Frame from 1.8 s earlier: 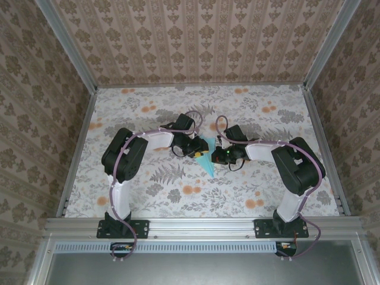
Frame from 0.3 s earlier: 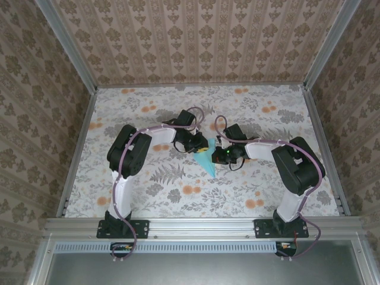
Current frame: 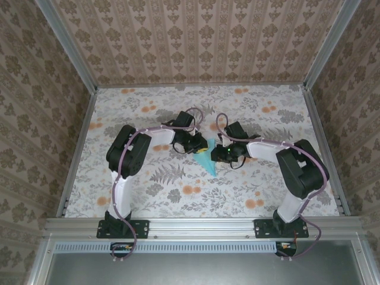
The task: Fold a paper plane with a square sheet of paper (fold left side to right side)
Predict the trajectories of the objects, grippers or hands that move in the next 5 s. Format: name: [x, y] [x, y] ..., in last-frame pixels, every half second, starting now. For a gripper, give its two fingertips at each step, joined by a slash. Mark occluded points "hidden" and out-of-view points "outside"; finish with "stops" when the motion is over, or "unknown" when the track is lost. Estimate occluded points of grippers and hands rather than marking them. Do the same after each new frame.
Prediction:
robot's left gripper: [205, 150]/[207, 149] [205, 150]/[207, 149] [205, 150]/[207, 149] [205, 150]/[207, 149] [205, 150]/[207, 149] [205, 150]/[207, 149] [204, 150]/[206, 149] [211, 152]/[213, 151] [209, 155]/[211, 155] [205, 154]/[206, 153] [200, 141]/[201, 141]
robot's right gripper: [212, 159]/[216, 159] [206, 160]/[209, 160] [204, 166]/[207, 167] [206, 169]/[210, 169] [207, 170]/[210, 170] [208, 170]/[210, 170] stops

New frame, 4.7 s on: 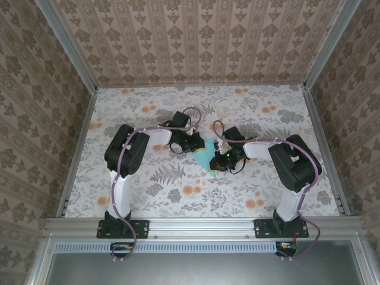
robot's left gripper: [203, 148]/[204, 148] [199, 140]/[200, 140] [192, 132]/[194, 131] [206, 149]/[208, 149] [205, 150]/[207, 150] [205, 150]/[207, 150] [205, 150]/[207, 150] [205, 150]/[206, 150] [205, 150]/[206, 150] [205, 150]/[207, 150] [198, 134]/[204, 132]
robot's right gripper: [210, 171]/[210, 171] [210, 171]/[211, 171] [210, 171]/[210, 171] [210, 170]/[211, 170] [214, 169]/[214, 169] [212, 169]/[212, 169] [213, 171]/[214, 171] [216, 175]/[216, 175] [216, 176]/[217, 176] [217, 177]/[217, 177] [218, 154]/[225, 156]

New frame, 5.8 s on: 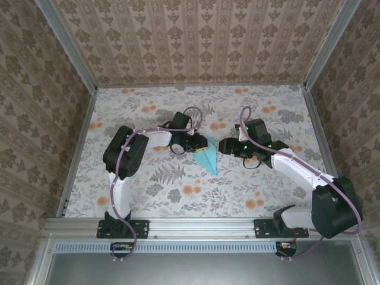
light blue folded paper: [206, 153] [200, 128] [197, 105] hidden hidden hidden hidden [208, 153] [208, 151] stops
robot's left gripper: [205, 149]/[208, 147] [198, 122]/[199, 122] [194, 97]/[195, 97] [195, 104]/[196, 103] [177, 109]/[183, 105] [135, 112]/[147, 107] [131, 116]/[143, 111] [146, 129]/[155, 123] [181, 146]/[190, 140] [197, 146]/[205, 141] [200, 141]/[200, 141]
robot's right gripper: [219, 147]/[229, 150] [216, 137]/[227, 142] [203, 127]/[207, 133] [203, 117]/[203, 119] [208, 120]/[209, 120] [213, 137]/[214, 136] [210, 152]/[211, 149] [202, 168]/[210, 156] [215, 151]/[233, 148] [220, 141]/[238, 144] [218, 140]/[232, 142]

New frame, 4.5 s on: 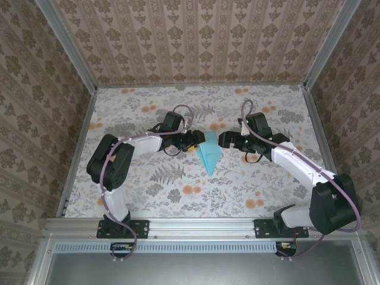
light blue folded paper: [208, 151] [207, 150] [206, 150] [204, 150] [205, 152] [204, 154] [203, 157] [201, 153] stops
robot's left gripper: [197, 146]/[205, 141] [200, 141]/[200, 141] [196, 144]/[196, 144] [198, 144]/[198, 144] [196, 146]/[196, 146] [193, 148]/[198, 146] [187, 140]/[199, 144] [198, 167]/[211, 174] [197, 165]/[207, 171] [200, 167]/[202, 168] [201, 166]/[201, 166]
robot's right gripper: [220, 141]/[238, 144] [218, 140]/[232, 142] [210, 142]/[217, 145] [207, 141]/[211, 144] [209, 142]/[211, 144] [211, 145]/[211, 145] [210, 149]/[210, 149] [208, 143]/[208, 143] [208, 146]/[208, 146] [208, 147]/[208, 147] [209, 141]/[214, 144]

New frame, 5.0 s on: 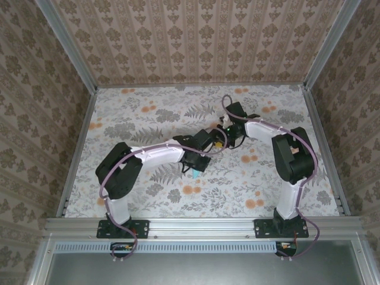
robot's left gripper: [201, 166]/[201, 166] [207, 160]/[207, 160] [209, 160]/[209, 160] [206, 160]/[206, 160] [202, 161]/[202, 161] [201, 160]/[201, 160] [201, 161]/[202, 160] [193, 153]/[197, 150] [196, 155]/[201, 152] [200, 153]/[201, 153] [199, 152]/[199, 152]
robot's right gripper: [209, 141]/[214, 144] [219, 141]/[227, 145] [213, 147]/[221, 149] [210, 148]/[217, 150] [206, 151]/[213, 154] [201, 146]/[207, 149] stops

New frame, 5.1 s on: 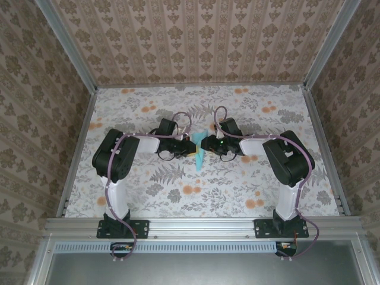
robot's right gripper: [201, 146]/[207, 149] [202, 143]/[209, 146] [197, 133]/[205, 138] [197, 135]/[205, 140] [196, 135]/[205, 141] [196, 136]/[205, 141] [196, 136]/[205, 141] [198, 135]/[207, 140] [200, 135]/[202, 136] [202, 140]/[203, 141] [203, 142]/[203, 142]

